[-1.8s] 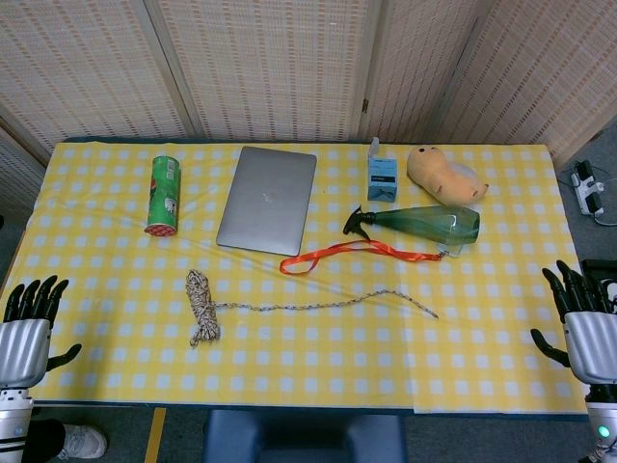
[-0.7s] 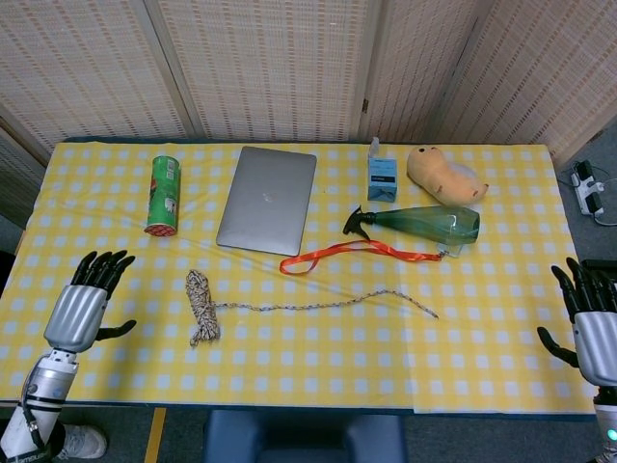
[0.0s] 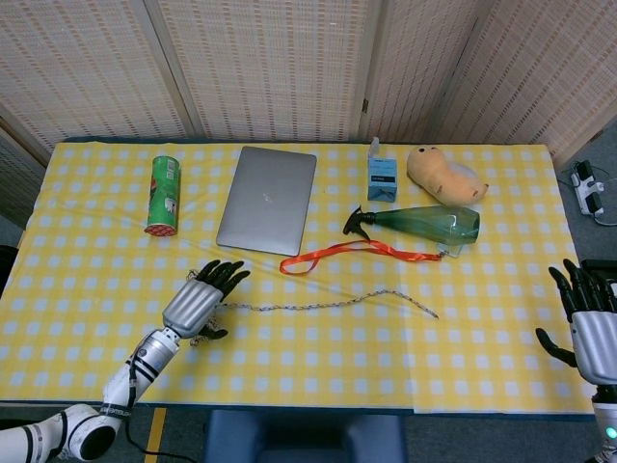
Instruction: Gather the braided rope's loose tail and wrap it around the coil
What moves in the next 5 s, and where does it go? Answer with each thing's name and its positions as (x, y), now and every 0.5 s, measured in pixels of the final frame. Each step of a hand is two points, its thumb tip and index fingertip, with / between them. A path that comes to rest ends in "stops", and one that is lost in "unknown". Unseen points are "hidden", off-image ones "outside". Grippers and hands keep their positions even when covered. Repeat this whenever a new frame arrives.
braided rope coil: (210, 307) (210, 307) (194, 311) (193, 306) (187, 310) (187, 310) (189, 306) (193, 302) (203, 296) (213, 299) (216, 300)
left robot hand: (227, 332)/(249, 273) (225, 320)/(246, 264) (196, 318)/(210, 263) (171, 321)/(181, 265) (158, 325)/(164, 280) (157, 319)/(161, 294) (161, 317)/(163, 297) (167, 313)/(168, 298) (180, 308)/(181, 293) (191, 310)/(192, 294) (195, 311)/(196, 295)
right robot hand: (537, 329)/(550, 267) (537, 332)/(550, 270) (535, 332)/(548, 270) (534, 331)/(546, 269) (534, 332)/(548, 270) (543, 330)/(558, 268) (541, 328)/(556, 267) (536, 326)/(549, 265) (491, 318)/(492, 267) (415, 305)/(404, 276) (377, 297)/(369, 276)

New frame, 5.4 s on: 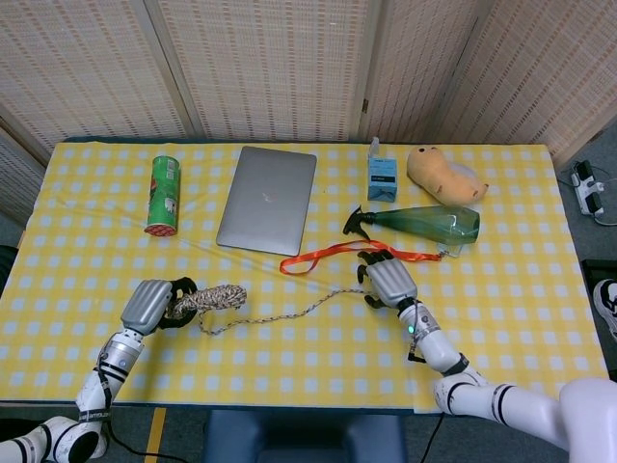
braided rope coil: (215, 301) (211, 299) (210, 298) (216, 290) (240, 288) (281, 305) (288, 299) (279, 280) (243, 242) (219, 219) (210, 222)
left robot hand: (194, 312)/(195, 296) (191, 310)/(192, 295) (190, 309)/(190, 294) (197, 301)/(196, 285) (221, 300)/(221, 283) (263, 315)/(265, 298) (269, 314)/(271, 294) (259, 302)/(260, 279) (231, 268)/(227, 243) (212, 244)/(204, 222) (198, 242)/(191, 221)
right robot hand: (366, 297)/(361, 282) (361, 294)/(358, 286) (359, 293)/(357, 287) (348, 293)/(345, 289) (315, 292)/(311, 287) (282, 271)/(278, 265) (312, 251)/(308, 245) (347, 246)/(345, 240) (350, 288)/(346, 283) (340, 322)/(334, 316) (323, 329)/(316, 324)

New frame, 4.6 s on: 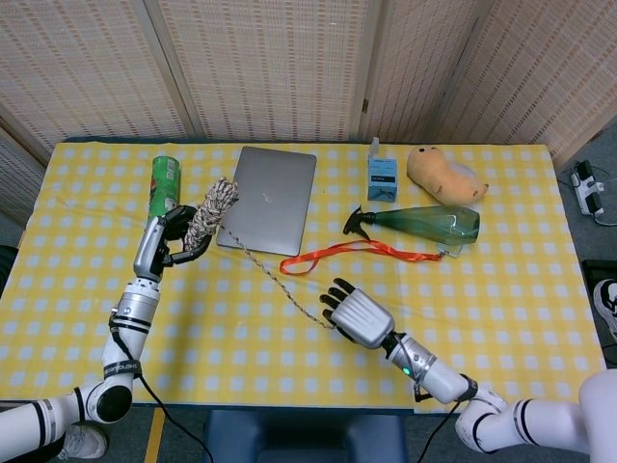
braided rope coil: (216, 218) (208, 223) (231, 259) (258, 288) (266, 299) (242, 268) (224, 240) (214, 237) (218, 252) (227, 265) (225, 256)
left robot hand: (207, 242)/(201, 220) (196, 242)/(188, 222) (218, 275)/(216, 255) (242, 303)/(243, 282) (249, 318)/(251, 294) (233, 293)/(230, 267) (217, 266)/(212, 241) (203, 258)/(198, 236) (204, 268)/(200, 248) (214, 282)/(212, 260) (213, 275)/(210, 253)
right robot hand: (337, 327)/(331, 321) (319, 330)/(312, 324) (283, 289)/(276, 284) (279, 263)/(272, 257) (301, 246)/(296, 240) (326, 261)/(321, 255) (325, 290)/(320, 283) (313, 299)/(307, 293) (288, 287)/(282, 281) (266, 283)/(260, 276) (262, 306)/(255, 299)

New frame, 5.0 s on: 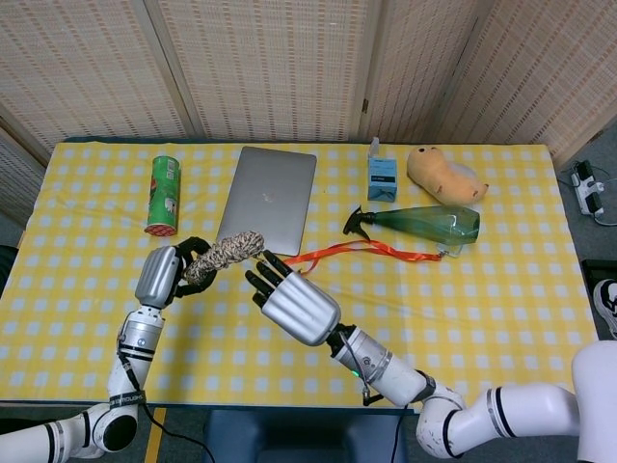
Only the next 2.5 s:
braided rope coil: (225, 256) (245, 278) (256, 291) (258, 295) (252, 286) (245, 276)
left robot hand: (213, 275)/(210, 253) (233, 293)/(233, 271) (242, 305)/(243, 283) (243, 312)/(243, 288) (237, 304)/(236, 279) (230, 295)/(228, 269)
right robot hand: (262, 306)/(255, 299) (248, 287)/(242, 280) (259, 265)/(253, 258) (277, 257)/(272, 251) (289, 269)/(271, 244) (295, 279)/(264, 235)

